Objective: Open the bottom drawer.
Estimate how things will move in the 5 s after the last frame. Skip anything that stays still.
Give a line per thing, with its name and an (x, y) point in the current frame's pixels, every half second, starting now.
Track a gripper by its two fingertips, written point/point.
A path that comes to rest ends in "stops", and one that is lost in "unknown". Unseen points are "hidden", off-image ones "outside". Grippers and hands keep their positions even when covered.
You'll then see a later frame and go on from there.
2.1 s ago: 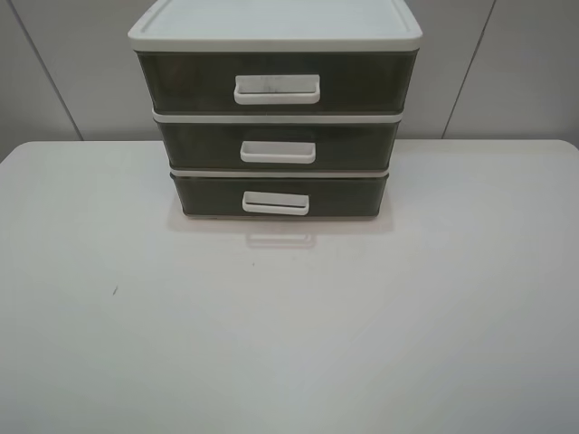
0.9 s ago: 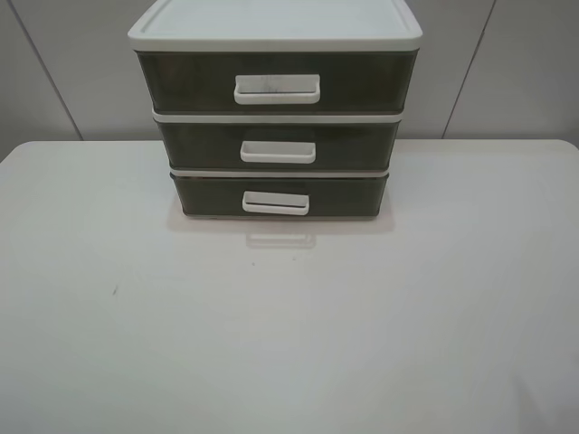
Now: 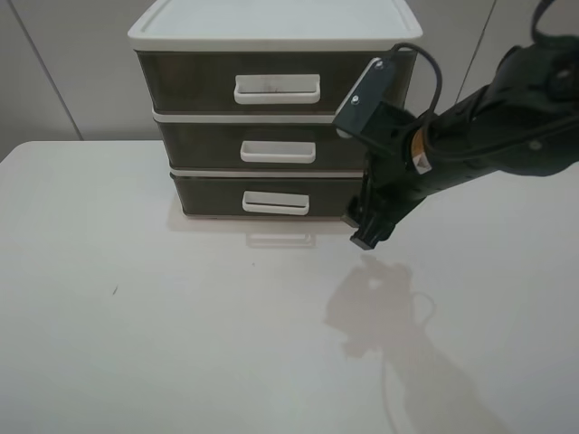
black robot gripper: (343, 219)/(346, 212) (324, 239)/(328, 222) (304, 260)/(310, 233) (295, 262)/(300, 229) (292, 251)/(295, 215) (288, 241)/(289, 202) (282, 235)/(283, 195) (282, 236)/(284, 201) (281, 220)/(281, 208) (280, 216)/(280, 209) (278, 227)/(278, 220)

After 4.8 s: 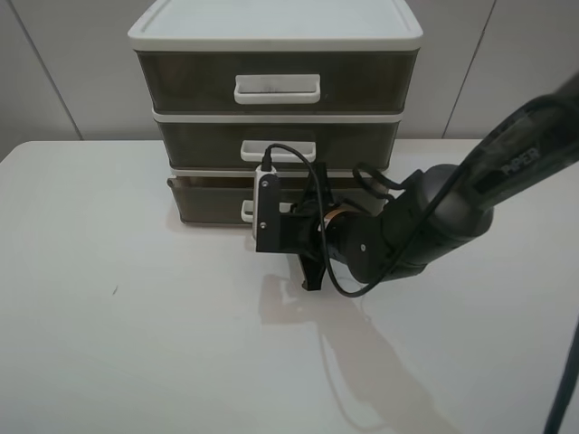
translucent brown drawer with white handle: (277, 201) (274, 208) (272, 217) (271, 227) stops
black robot gripper: (280, 222)/(280, 214) (275, 239)/(275, 231) (270, 257)/(270, 249) (270, 276)/(270, 267) (267, 285)/(267, 276) (268, 309)/(270, 270) (260, 316)/(265, 257) (293, 286)/(296, 237) (346, 242)/(344, 214) (384, 211)/(379, 197) outside

